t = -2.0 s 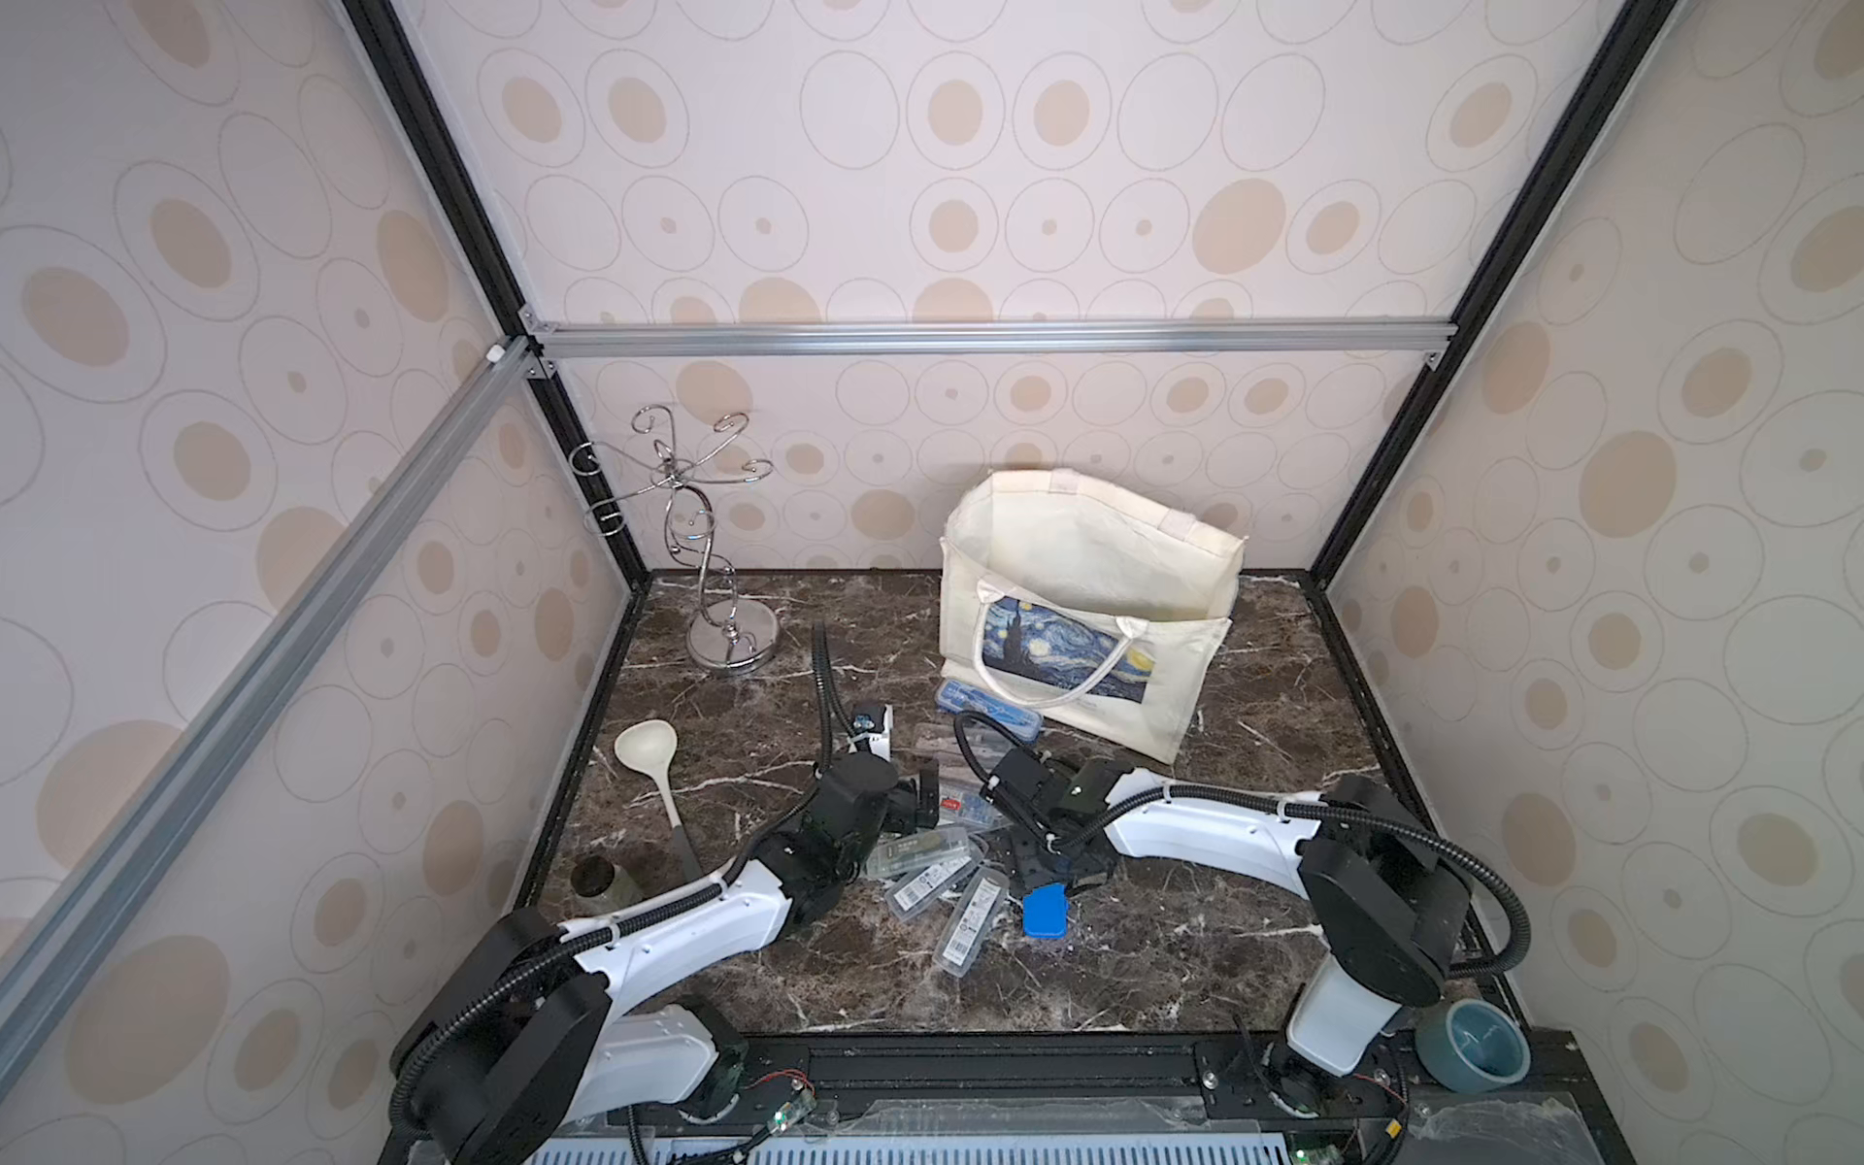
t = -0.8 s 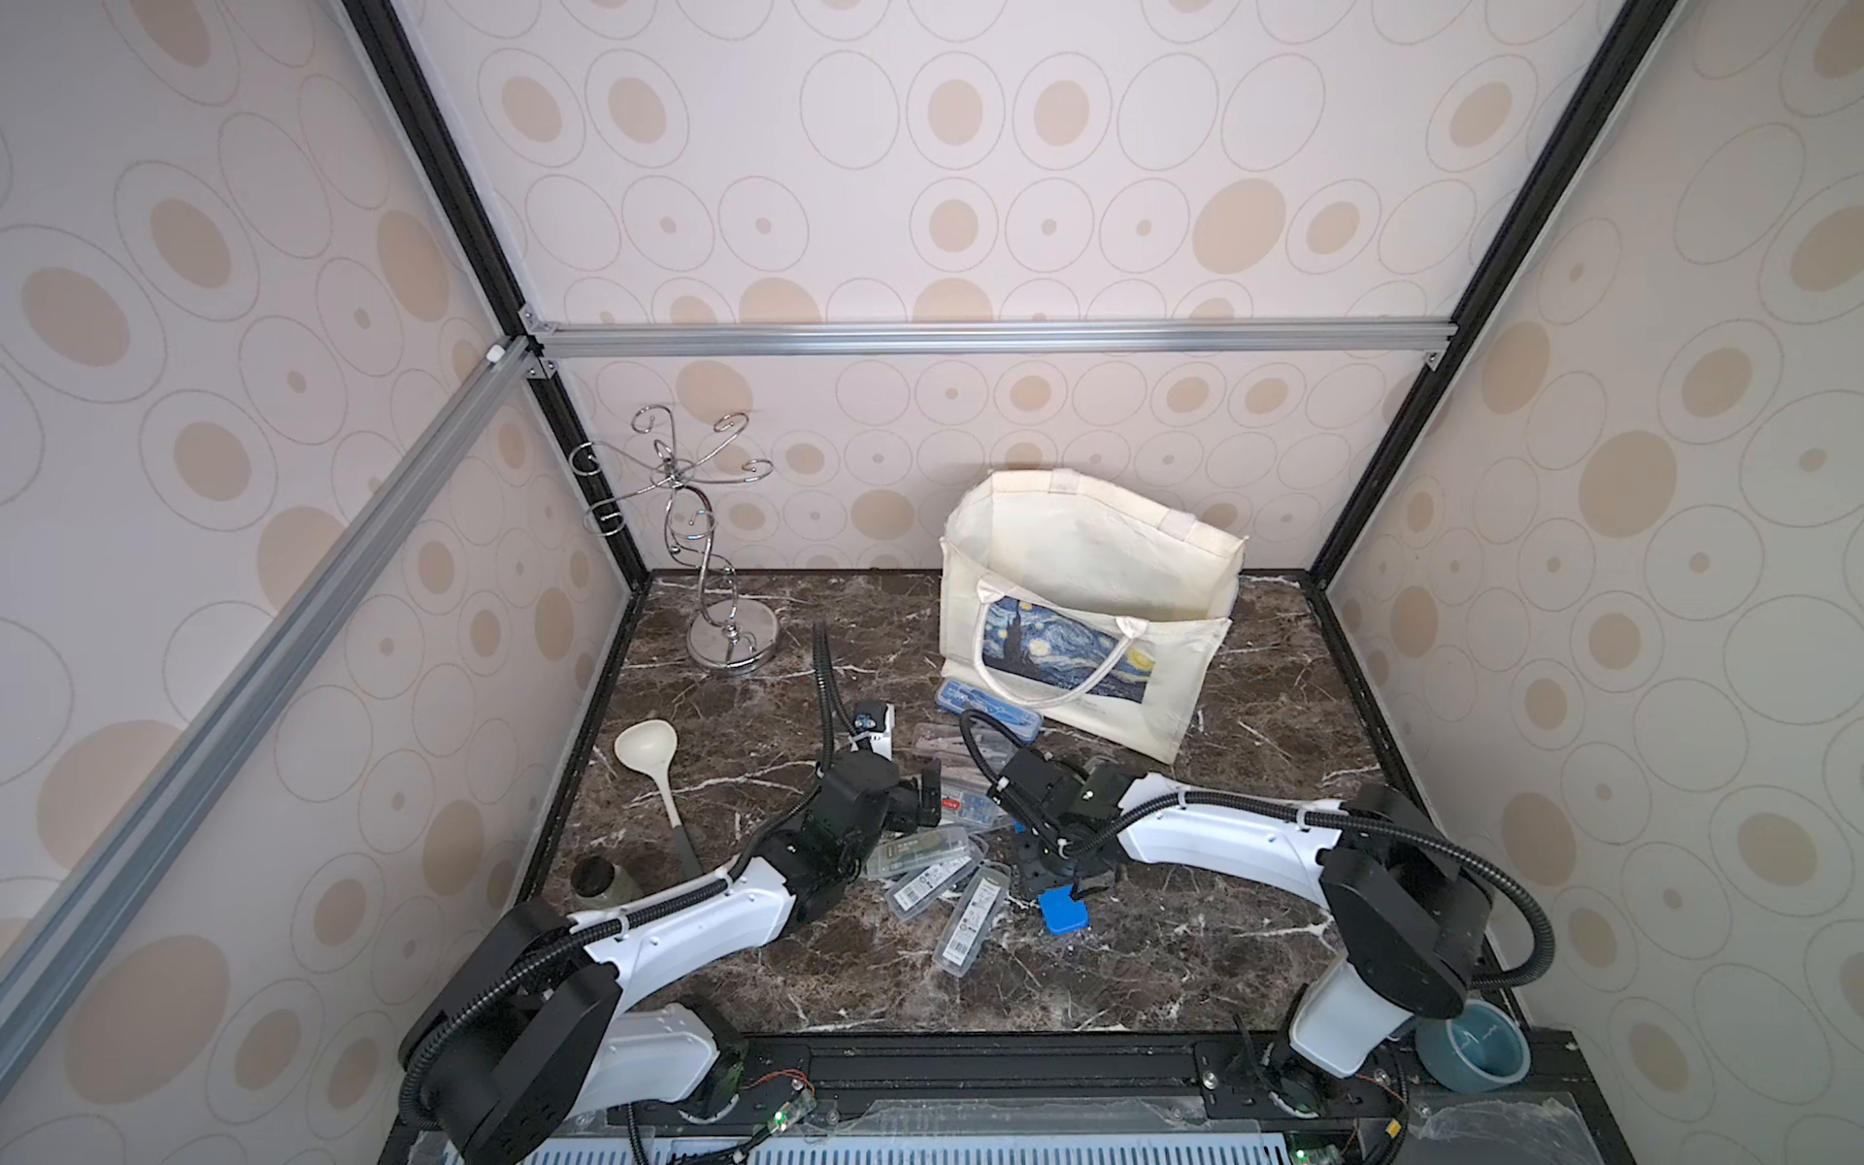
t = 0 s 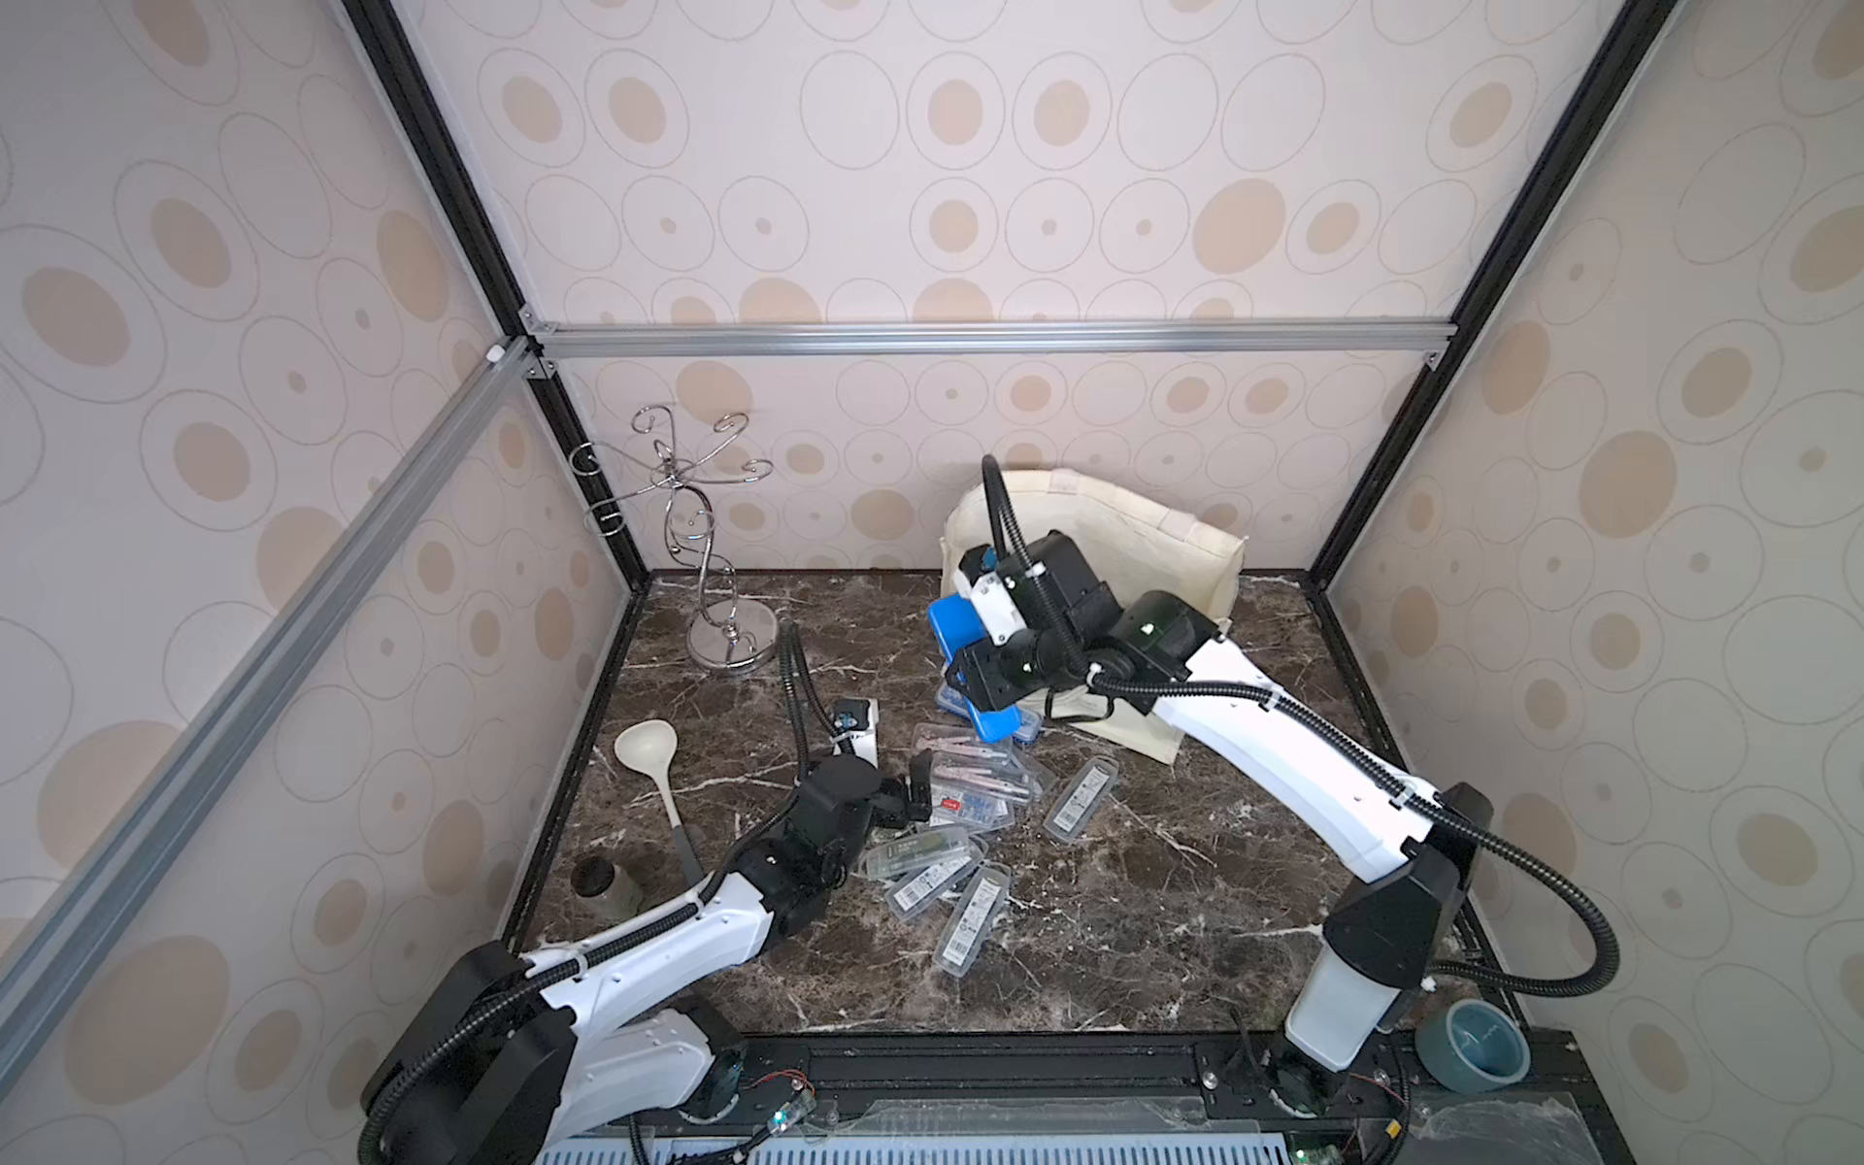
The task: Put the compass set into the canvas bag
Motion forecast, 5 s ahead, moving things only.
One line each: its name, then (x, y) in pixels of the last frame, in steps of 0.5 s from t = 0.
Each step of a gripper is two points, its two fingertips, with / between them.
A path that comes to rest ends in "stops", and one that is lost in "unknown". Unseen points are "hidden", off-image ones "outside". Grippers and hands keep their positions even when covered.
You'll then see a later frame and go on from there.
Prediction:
bright blue compass case: (976, 670) (1045, 590) (1086, 563) (1090, 603) hidden hidden hidden hidden hidden hidden hidden
robot's left gripper: (856, 750)/(926, 751) (851, 750)/(922, 750) (861, 758)/(931, 761) (867, 758)/(936, 762) (865, 760)/(935, 764) (862, 766)/(932, 771) (863, 766)/(934, 778) (880, 770)/(949, 782) (920, 840)/(987, 862) (938, 897)/(1000, 931) (947, 920)/(997, 948)
robot's right gripper: (952, 676)/(986, 658) (1042, 523)/(1076, 518) (1062, 584)/(1093, 573) (1085, 620)/(1116, 607) (1089, 642)/(1124, 626) (1079, 629)/(1124, 611) (1089, 571)/(1138, 552) (1067, 667)/(1106, 635) (1035, 754)/(1070, 720) (1045, 799)/(1089, 778) (1053, 804)/(1099, 784)

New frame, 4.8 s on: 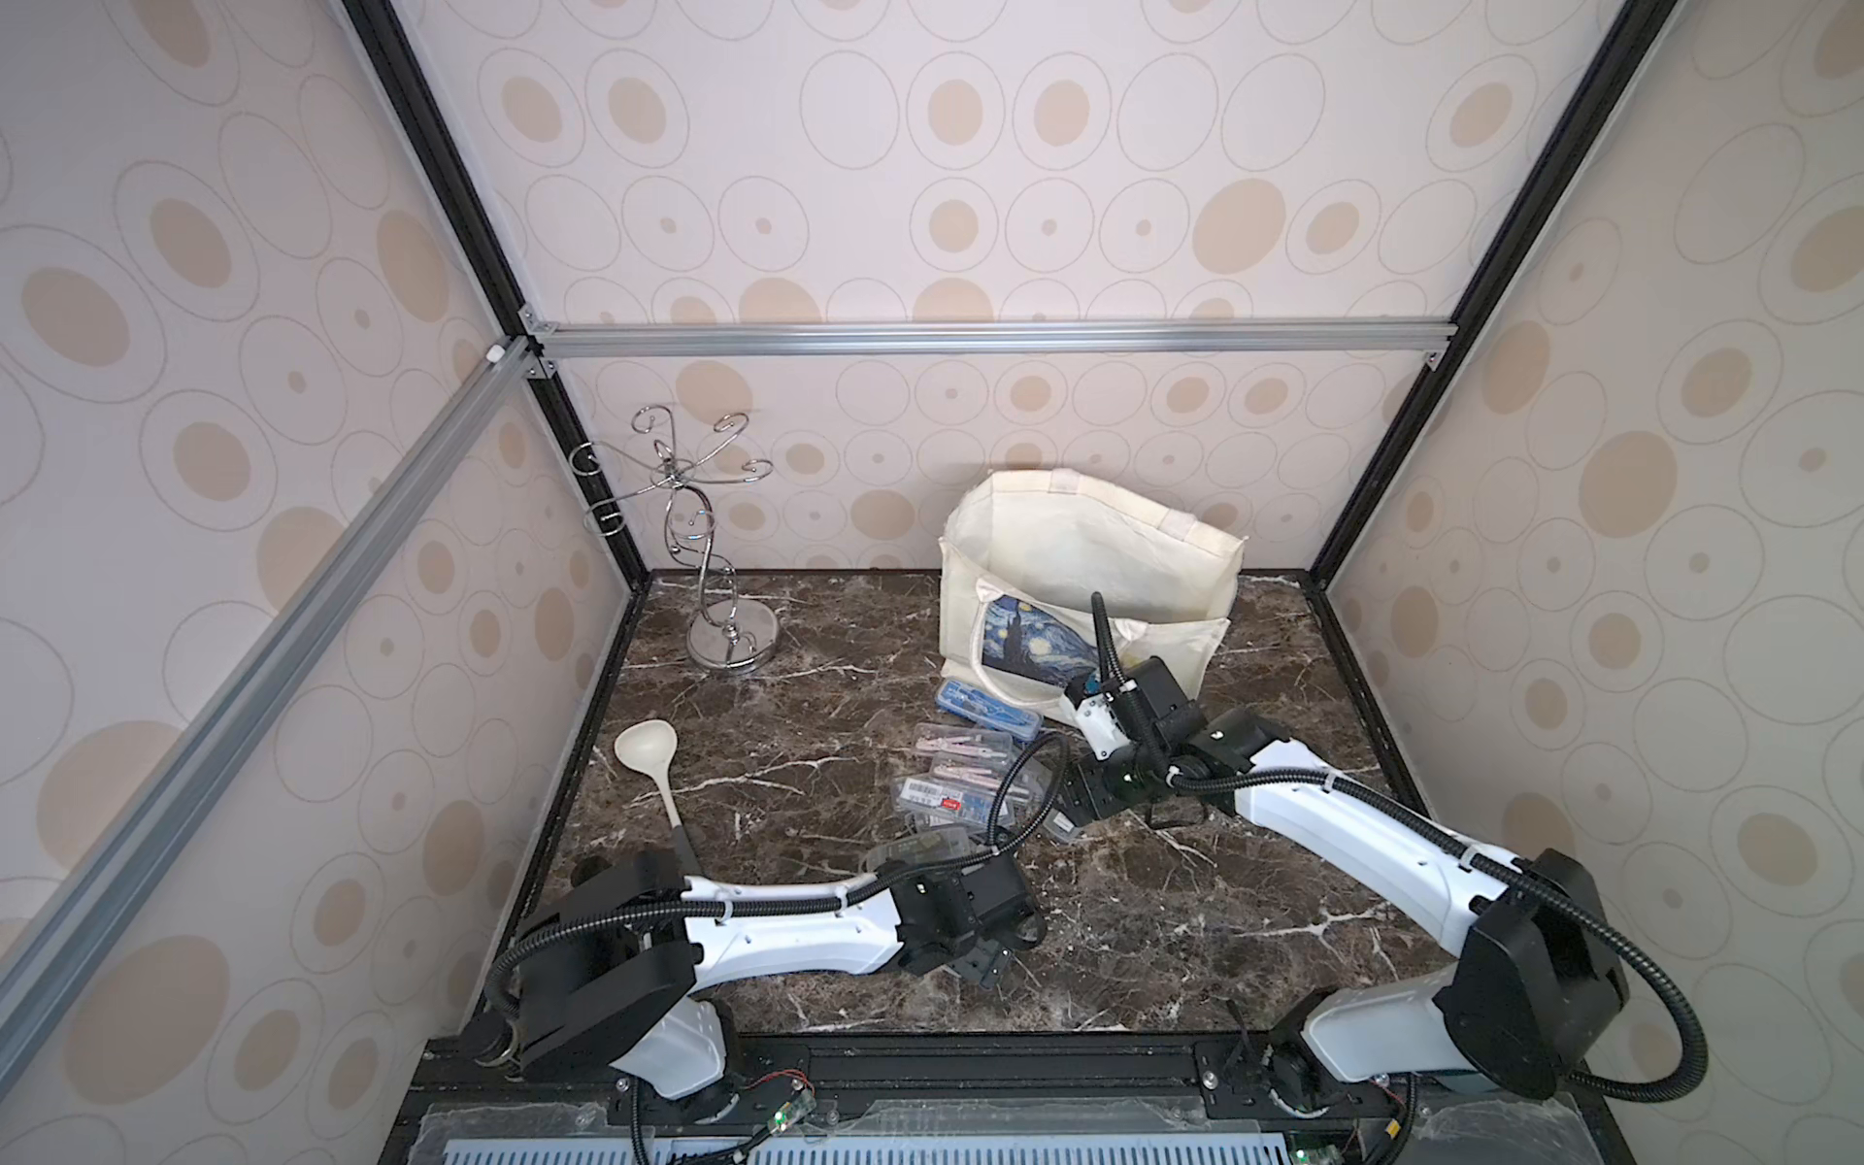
clear compass case with white label: (973, 920) (981, 894) (989, 868) (993, 832) (979, 751) (983, 749) (984, 747) (983, 732) (992, 667) (1046, 581) (1104, 571)
robot's left gripper: (945, 913)/(1001, 945) (961, 926)/(997, 946) (963, 911)/(993, 927) (979, 834)/(1011, 848) (963, 751)/(995, 759) (978, 739)/(1010, 750) (976, 733)/(1009, 744) (965, 724)/(1016, 739) (937, 733)/(1009, 764) (917, 744)/(991, 773) (898, 742)/(972, 763)
robot's right gripper: (1049, 798)/(1096, 778) (1055, 802)/(1103, 783) (1057, 799)/(1105, 779) (1042, 796)/(1086, 776) (1028, 748)/(1067, 726) (980, 701)/(1007, 688) (973, 707)/(990, 700) (977, 705)/(985, 701) (977, 634)/(986, 630) (1060, 484)/(1070, 482) (1096, 574)/(1106, 572)

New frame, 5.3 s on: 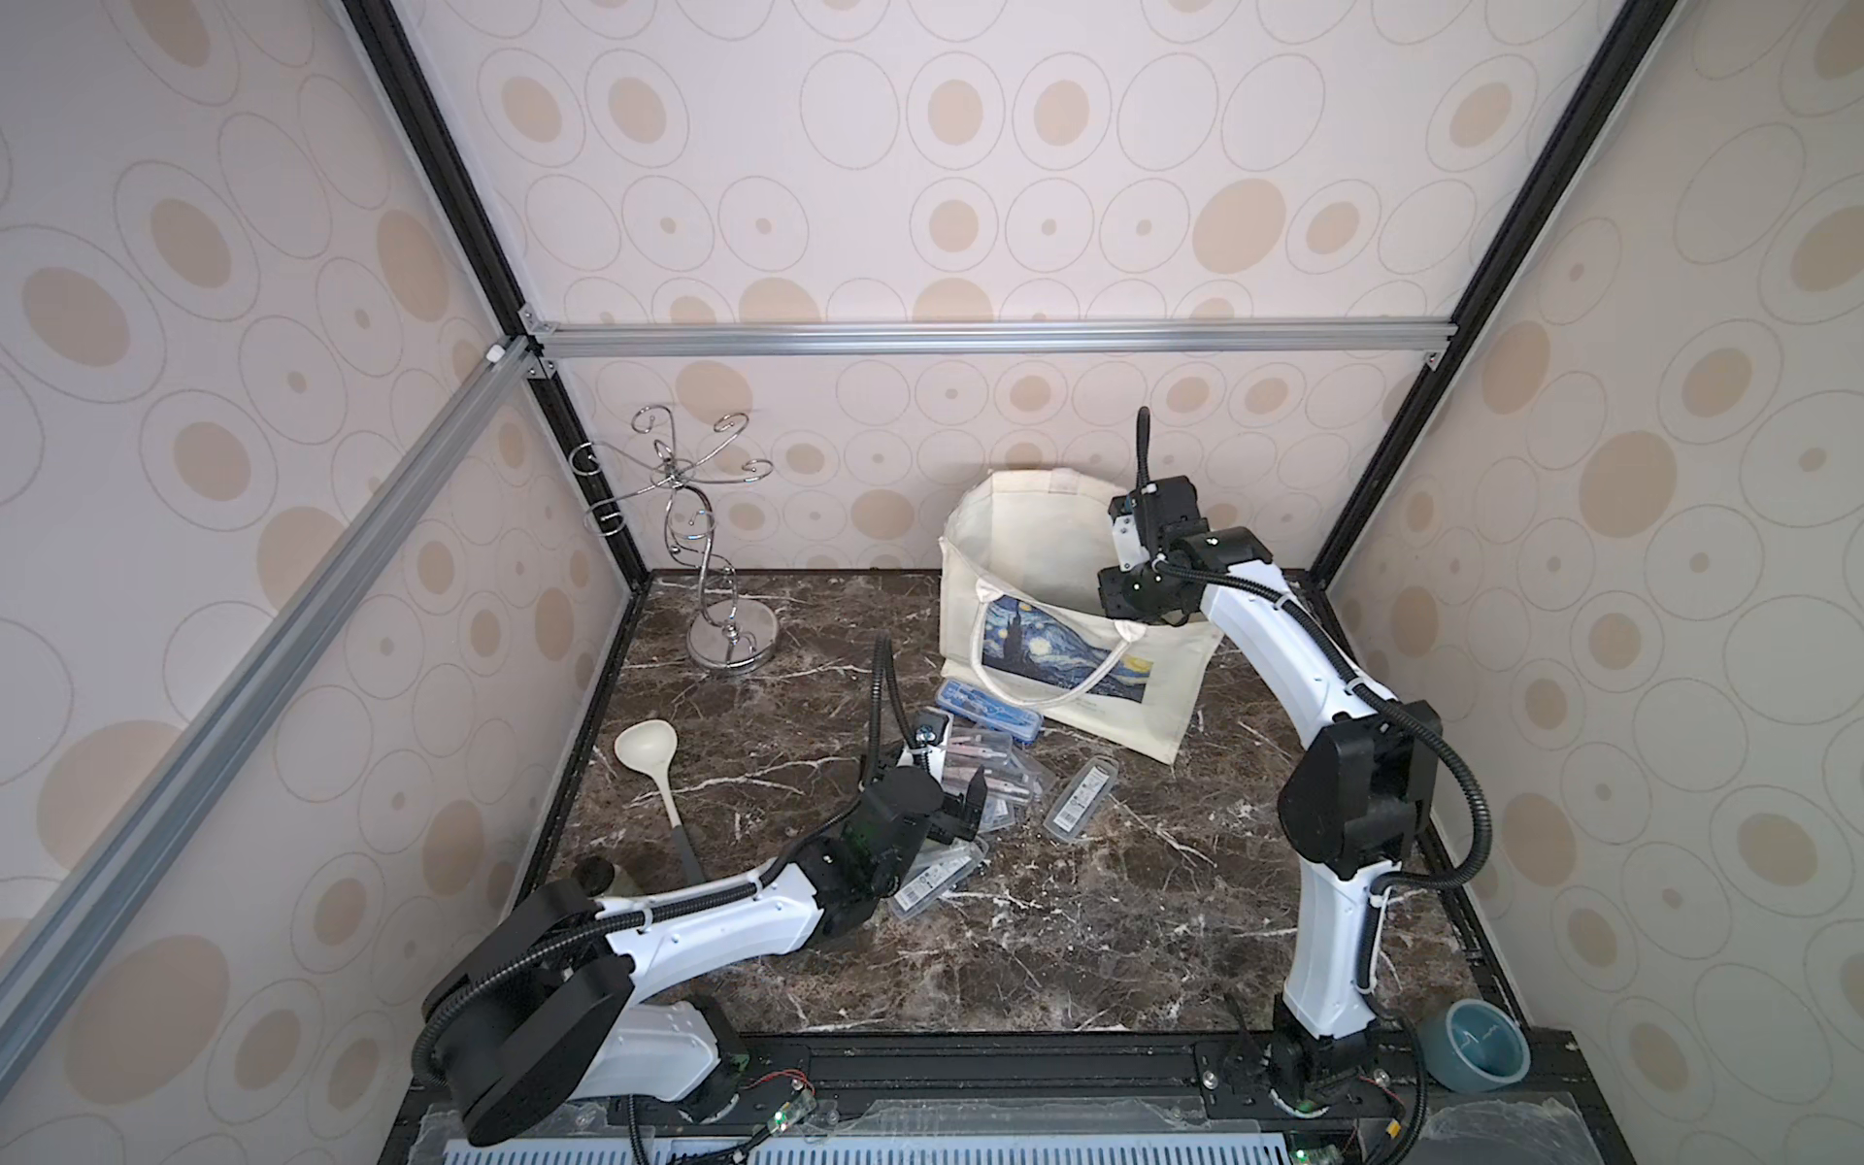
clear compass case with white label: (1081, 798) (1081, 798) (1081, 798) (1081, 798) (1081, 798) (1081, 798) hidden hidden (1075, 807) (1066, 763) (1066, 719)
robot's left gripper: (908, 748)/(980, 768) (928, 758)/(997, 779) (941, 758)/(1009, 779) (951, 764)/(1018, 787) (1010, 757)/(1075, 788) (1048, 774)/(1103, 808) (1057, 797)/(1100, 825) (1069, 806)/(1096, 824) (1046, 815)/(1072, 834) (1050, 766)/(1078, 785) (1047, 733)/(1077, 753)
robot's right gripper: (1106, 602)/(1117, 600) (1107, 622)/(1124, 618) (1084, 610)/(1127, 602) (1098, 567)/(1153, 557) (1146, 650)/(1203, 639) (1186, 725)/(1250, 722) (1189, 728)/(1254, 728) (1188, 728)/(1253, 728) (1172, 732)/(1233, 728) (1123, 728)/(1164, 723) (1065, 699)/(1098, 692)

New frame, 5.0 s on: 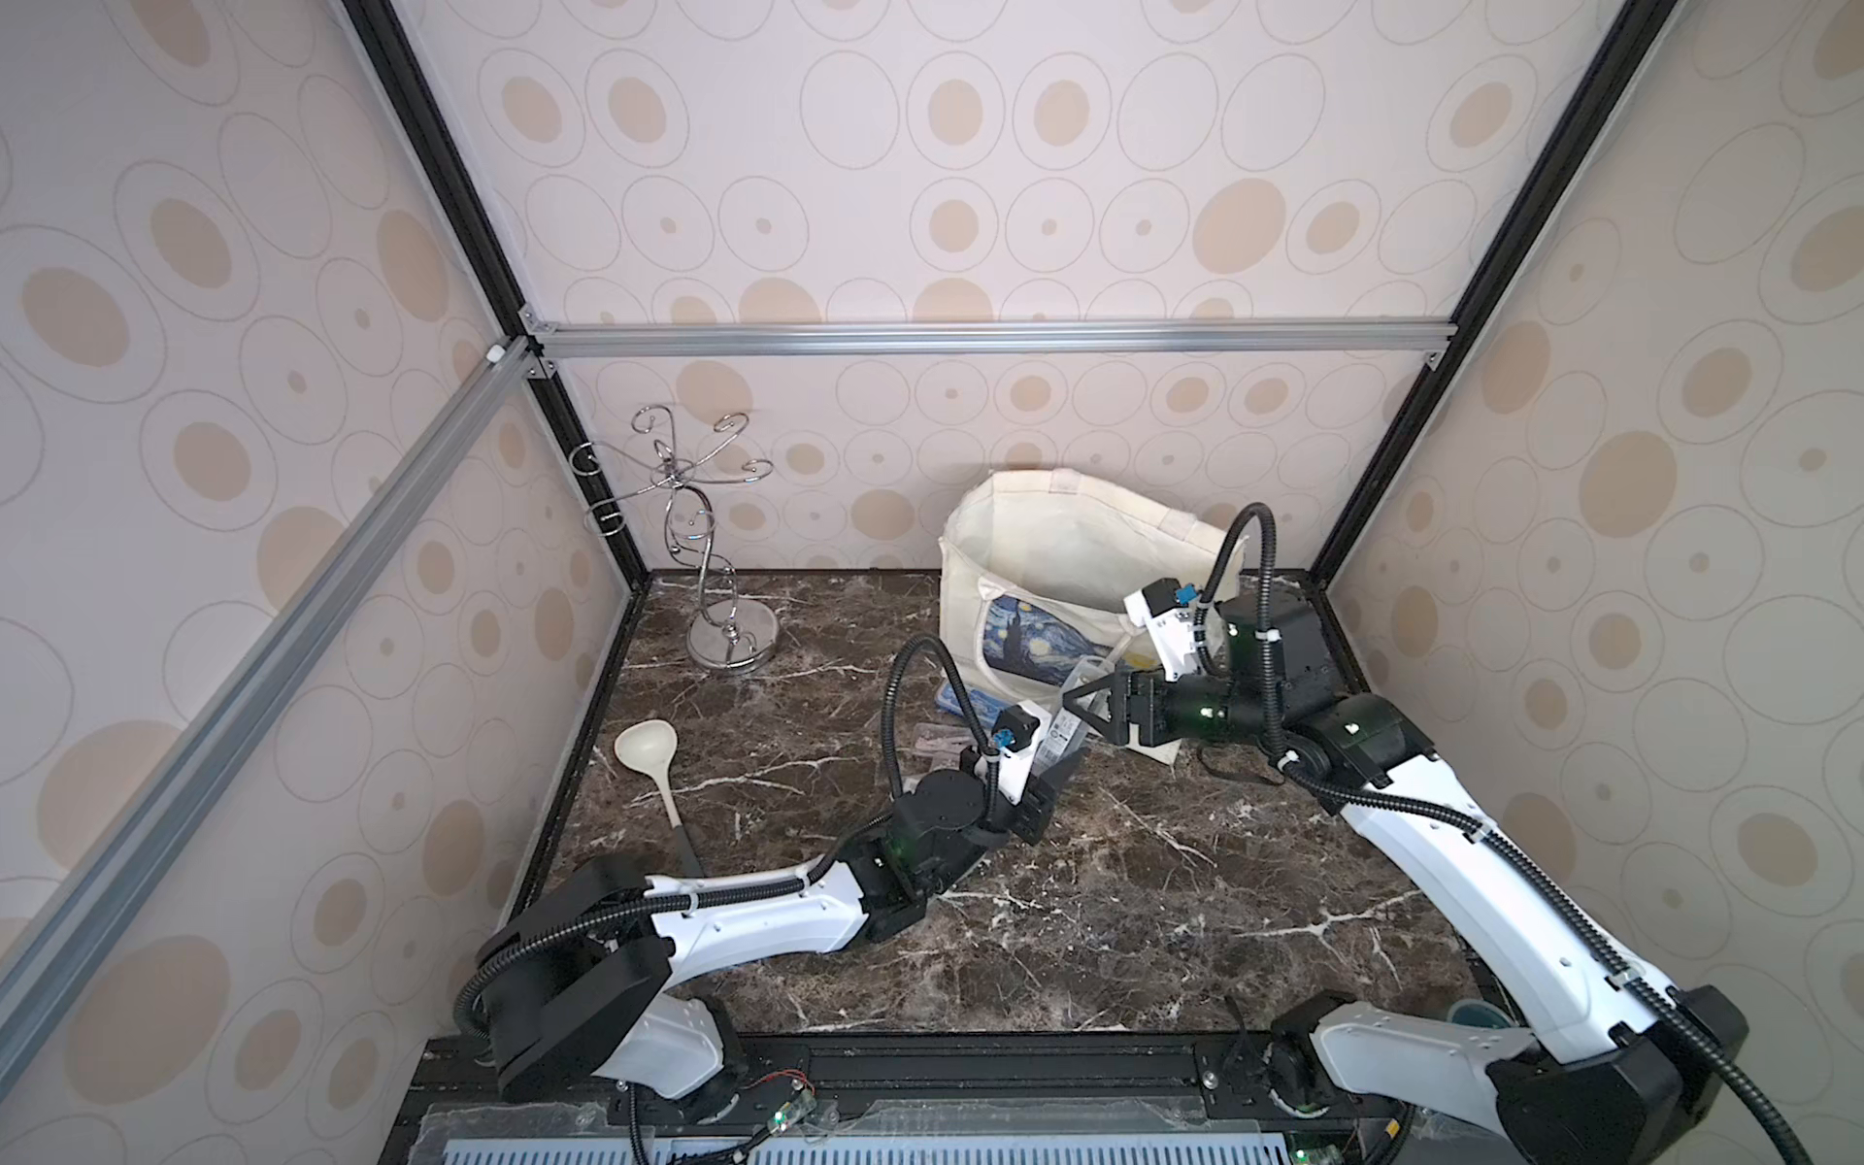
clear compass case with white label: (1066, 719) (1046, 725) (1045, 719) (1042, 680) (1054, 578) (1124, 559) hidden hidden hidden hidden hidden
robot's left gripper: (1047, 733)/(1077, 753) (1032, 723)/(1064, 742) (1030, 718)/(1062, 737) (1001, 705)/(1075, 747) (955, 733)/(1029, 770) (955, 741)/(1028, 776) (968, 740)/(1040, 770) (965, 735)/(1037, 761) (945, 730)/(1019, 751) (912, 740)/(985, 760) (881, 762)/(951, 778)
robot's right gripper: (1065, 699)/(1098, 692) (1042, 682)/(1062, 677) (1037, 677)/(1045, 675) (1032, 638)/(1040, 636) (1054, 511)/(1065, 509) (1119, 538)/(1131, 536) (1130, 600)/(1141, 598) (1130, 614)/(1152, 610) (1115, 596)/(1165, 589) (1112, 583)/(1164, 575) (1077, 683)/(1109, 654)

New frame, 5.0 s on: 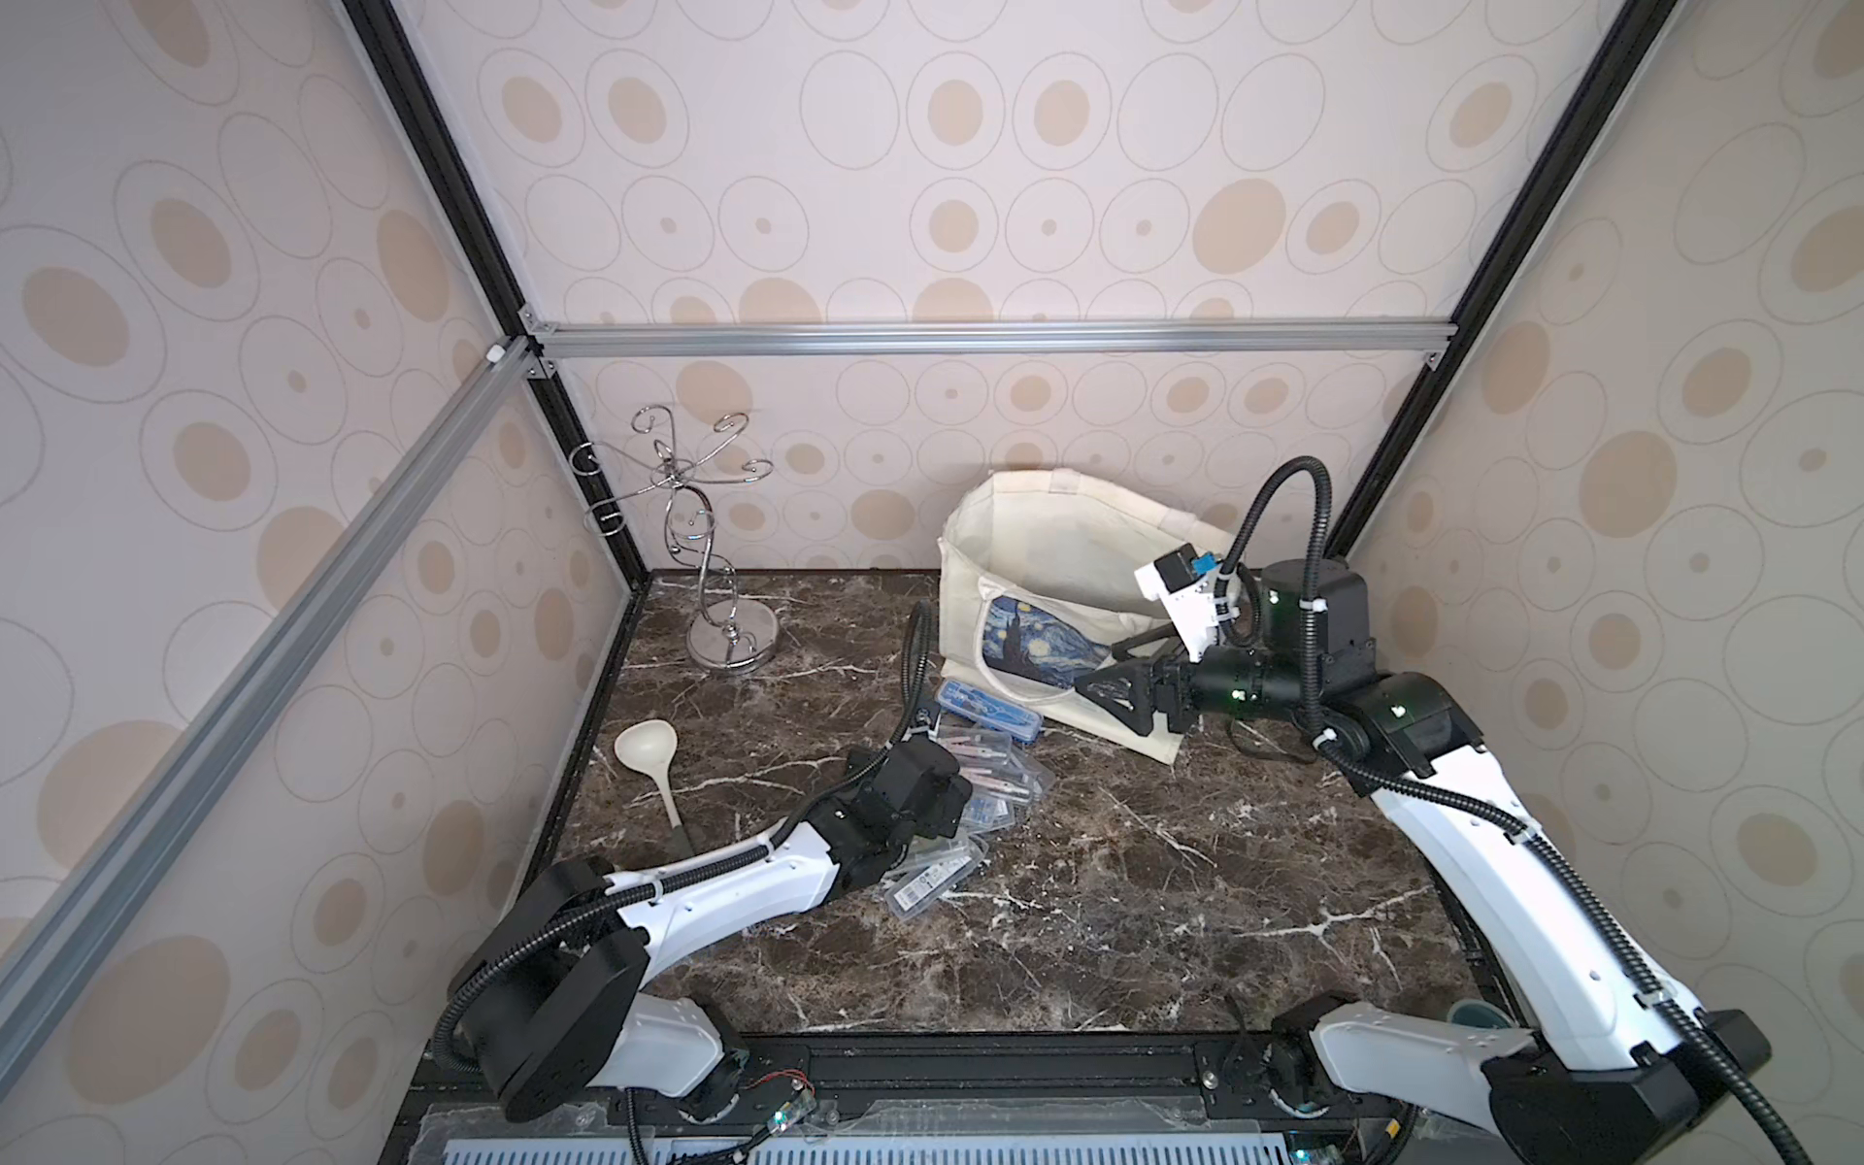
robot's left gripper: (881, 762)/(951, 778) (867, 819)/(933, 838) (872, 846)/(938, 864) (903, 848)/(963, 864) (910, 855)/(968, 870) (892, 844)/(952, 861) (883, 848)/(942, 865) (889, 850)/(939, 865) (889, 843)/(926, 854) (874, 809)/(918, 819) (870, 843)/(921, 856)
robot's right gripper: (1077, 683)/(1109, 654) (1017, 760)/(1042, 732) (1007, 772)/(1034, 749) (1005, 779)/(1033, 757) (1007, 782)/(1036, 761) (1009, 785)/(1038, 763) (1010, 786)/(1040, 764) (1009, 788)/(1039, 766) (1011, 779)/(1040, 756) (1009, 768)/(1039, 744) (1008, 763)/(1038, 740)

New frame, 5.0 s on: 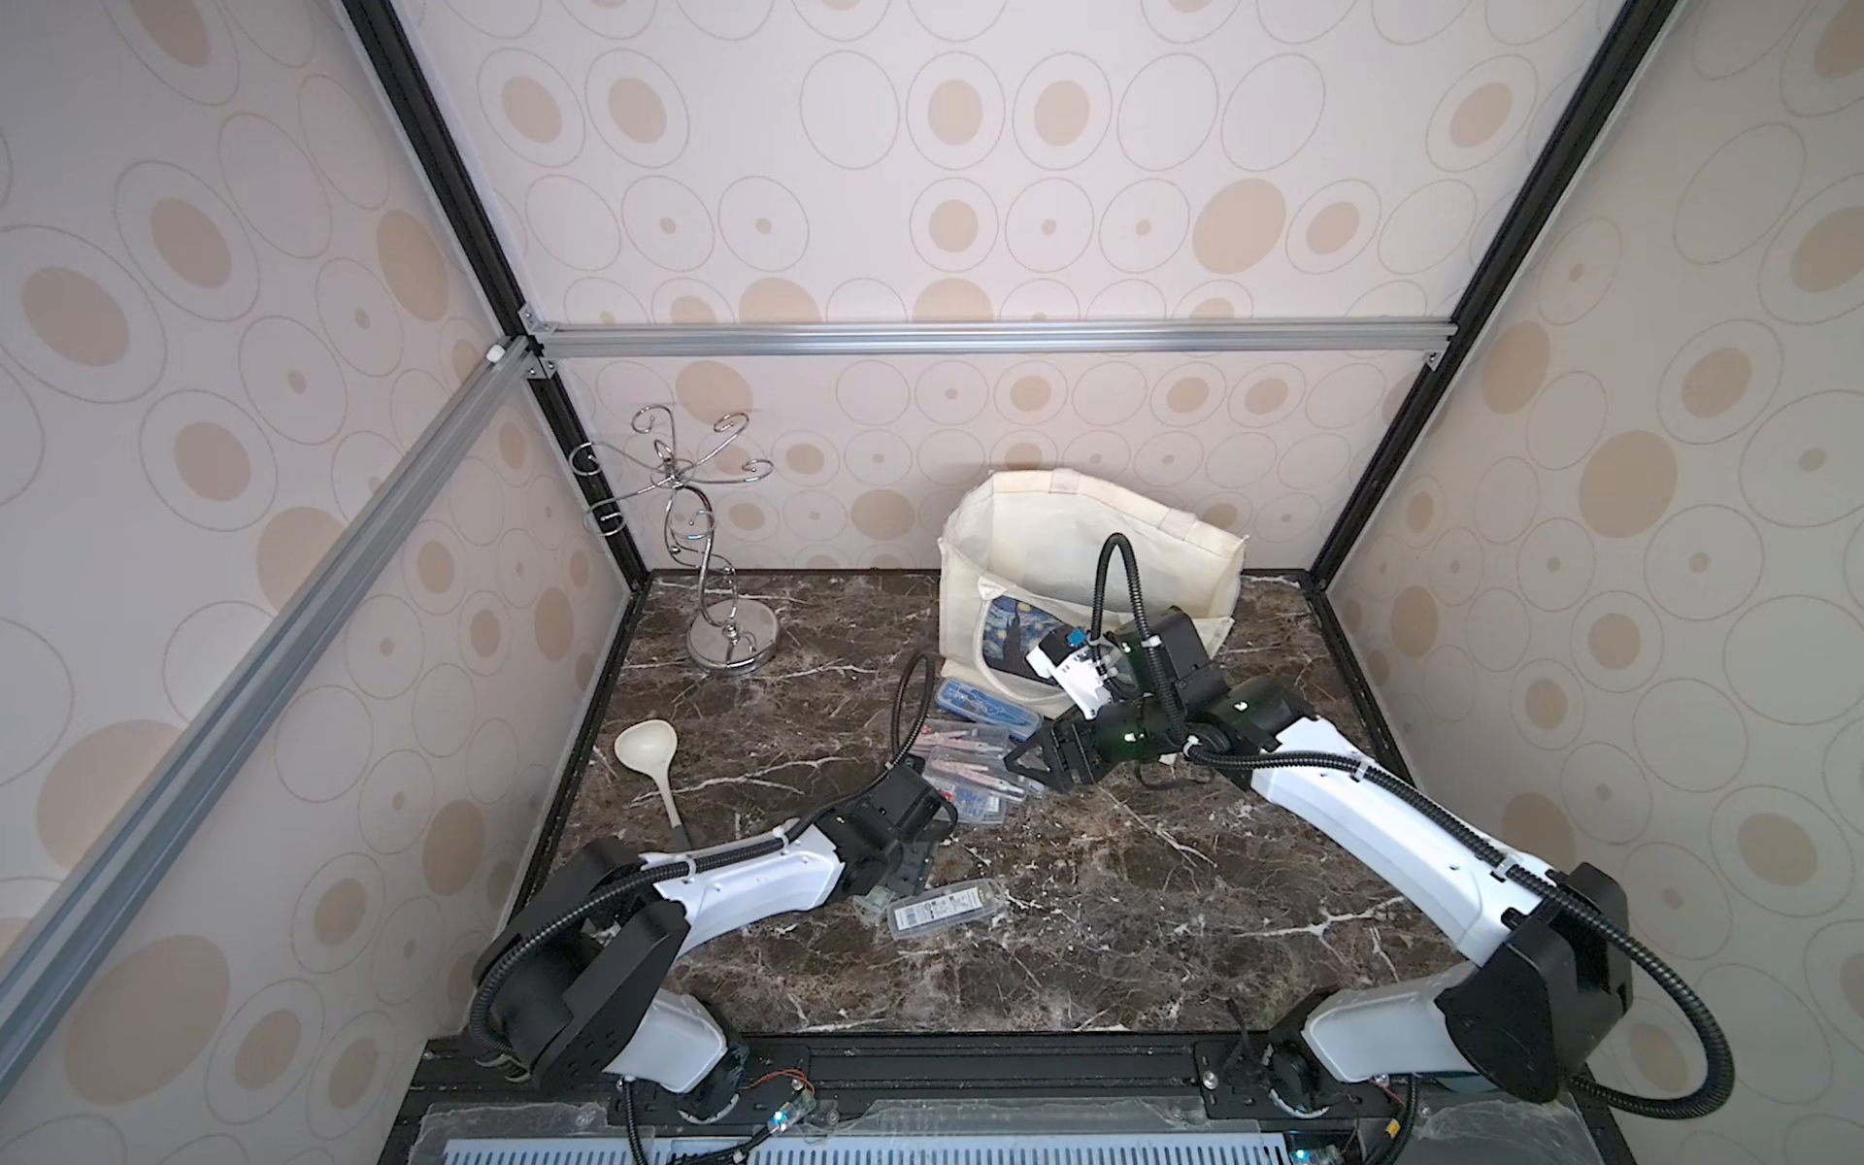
greenish clear compass case: (894, 871) (894, 874) (896, 861) (897, 817) (907, 730) (924, 652) (929, 640) (931, 635) (938, 607) (994, 531) (1087, 546)
robot's left gripper: (870, 843)/(921, 856) (890, 845)/(930, 855) (885, 843)/(918, 852) (877, 809)/(908, 815) (892, 706)/(926, 707) (919, 640)/(951, 638) (923, 630)/(954, 626) (920, 629)/(953, 624) (895, 619)/(963, 612) (861, 653)/(935, 654) (885, 705)/(958, 710)
robot's right gripper: (1008, 763)/(1038, 740) (1009, 760)/(1040, 737) (1010, 760)/(1040, 736) (1009, 756)/(1039, 732) (997, 731)/(1025, 708) (961, 700)/(986, 680) (937, 678)/(950, 668) (931, 676)/(937, 672) (937, 656)/(944, 652) (977, 568)/(986, 564) (1084, 560)/(1094, 558)

